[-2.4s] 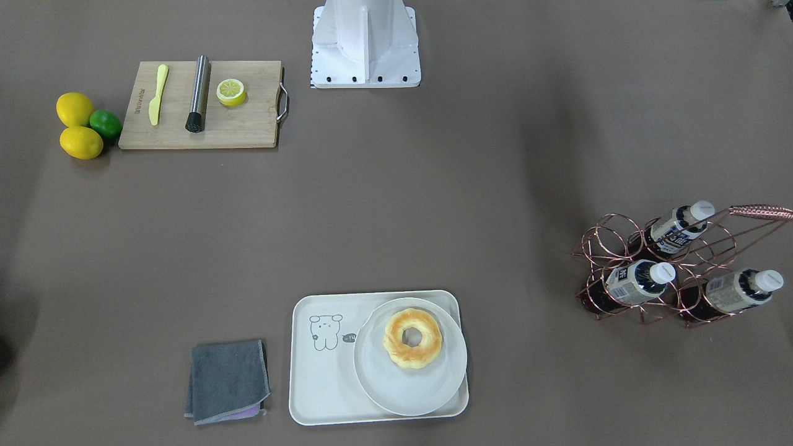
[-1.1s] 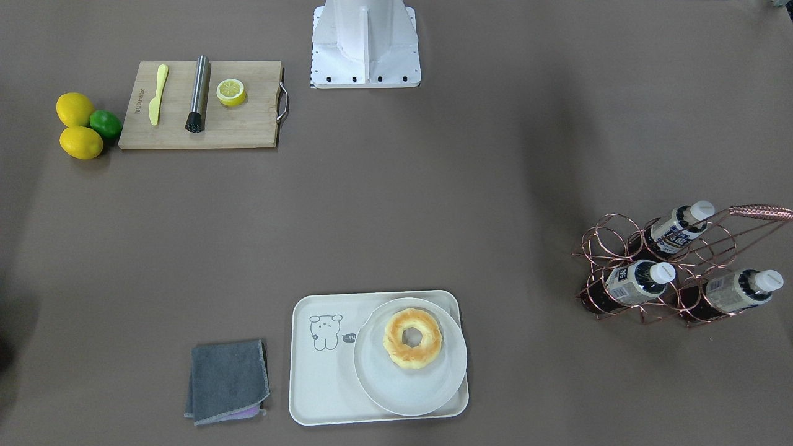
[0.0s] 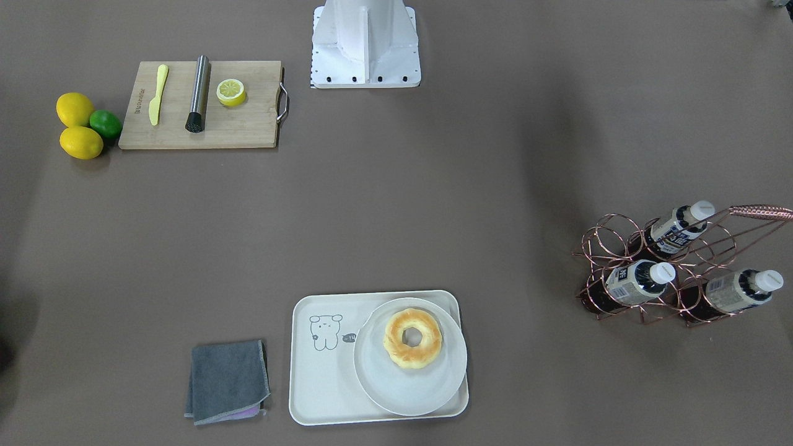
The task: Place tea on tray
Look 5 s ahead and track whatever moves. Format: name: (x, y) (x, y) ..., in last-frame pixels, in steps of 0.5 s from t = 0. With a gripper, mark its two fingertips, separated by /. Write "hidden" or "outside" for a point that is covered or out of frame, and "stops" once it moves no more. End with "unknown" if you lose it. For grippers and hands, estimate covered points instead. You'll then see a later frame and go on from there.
robot's left gripper: outside outside outside outside outside outside/(775, 153) (751, 170)/(700, 163) (722, 204)/(671, 199) (722, 215)/(671, 209) (709, 215)/(675, 210) (702, 213)/(684, 210)

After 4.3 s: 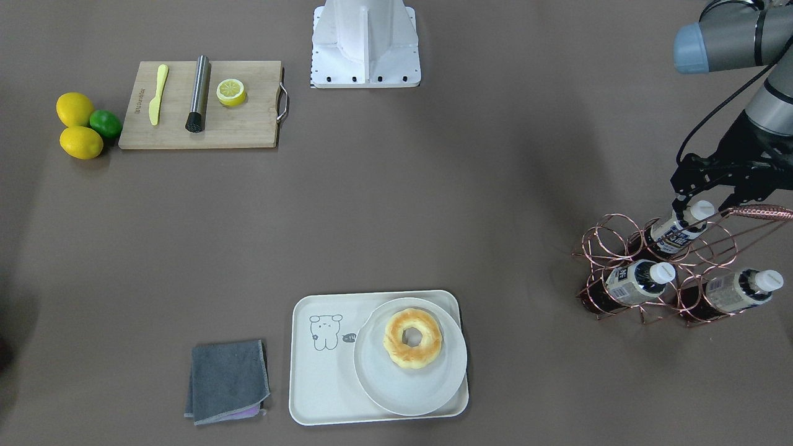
tea bottle with white cap: (669, 232) (669, 232) (682, 213) (701, 184) (720, 155) (645, 145) (529, 142) (445, 145) (388, 150) (370, 155) (370, 160)
robot's left gripper: (717, 214)/(672, 209) (699, 213)/(680, 211) (708, 209)/(690, 206) (748, 181)/(727, 178) outside/(770, 124) (703, 88)/(681, 85) (559, 99)/(539, 99) (445, 110)/(425, 111) (394, 115)/(376, 116) (379, 123)/(362, 124) (380, 128)/(363, 129)

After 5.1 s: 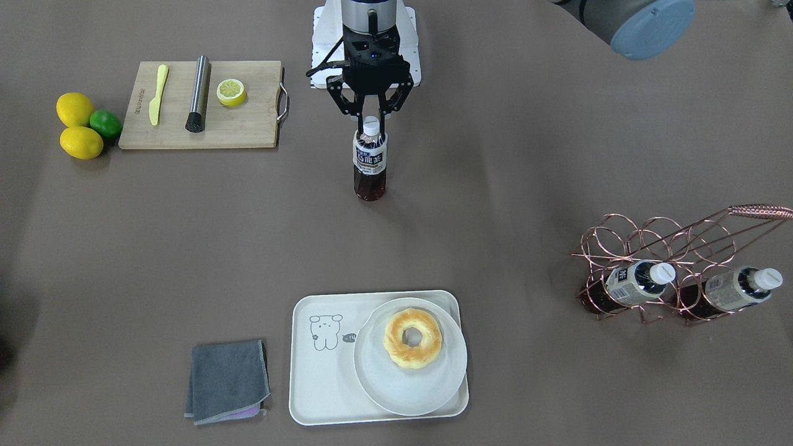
robot's left gripper: (381, 128)/(364, 129) (391, 129)/(360, 130) (405, 118)/(353, 117) (450, 135)/(398, 129) (523, 172)/(472, 166) (629, 173)/(575, 169) outside/(760, 152) outside outside outside outside
robot's right gripper: outside outside outside outside outside outside outside (35, 223)/outside (243, 183)/(185, 191) (350, 120)/(296, 122) (381, 109)/(329, 110)

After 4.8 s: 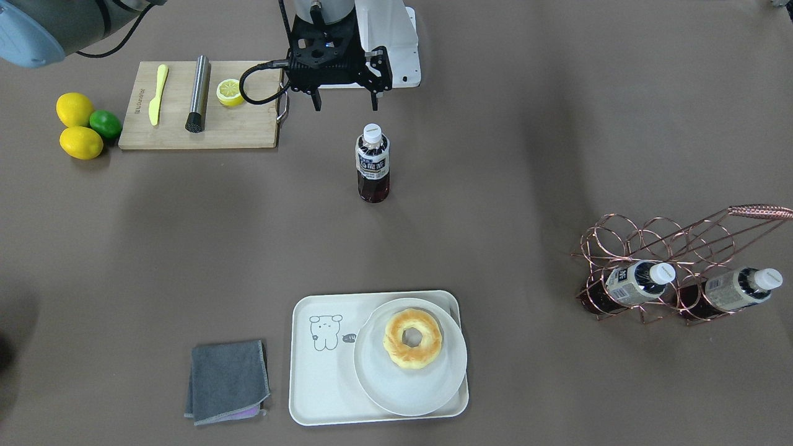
tea bottle with white cap: (373, 165) (373, 165) (373, 165) (372, 165) (370, 168) (365, 182) (358, 200) (344, 258) (330, 315) (317, 363) (318, 344)
robot's right gripper: (373, 109)/(321, 110) (393, 117)/(343, 119) (397, 126)/(347, 128) (392, 134)/(349, 135) (381, 139)/(361, 139) (379, 143)/(361, 143) (363, 171)/(342, 171) (325, 277)/(300, 277) (302, 348)/(278, 349) (321, 350)/(297, 351) (328, 335)/(306, 336)

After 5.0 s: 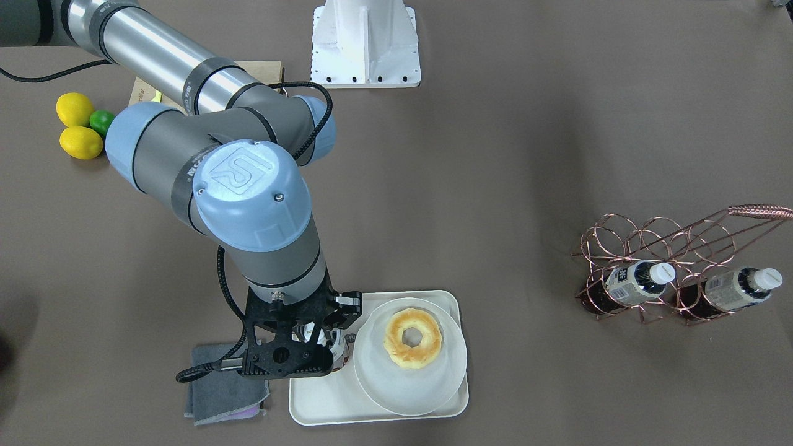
robot's right gripper: (329, 335)/(306, 336) (315, 338)/(292, 340) (314, 339)/(291, 340) (319, 335)/(296, 337) (328, 334)/(282, 338) (326, 270)/(254, 274) (190, 211)/(121, 214) outside outside outside outside

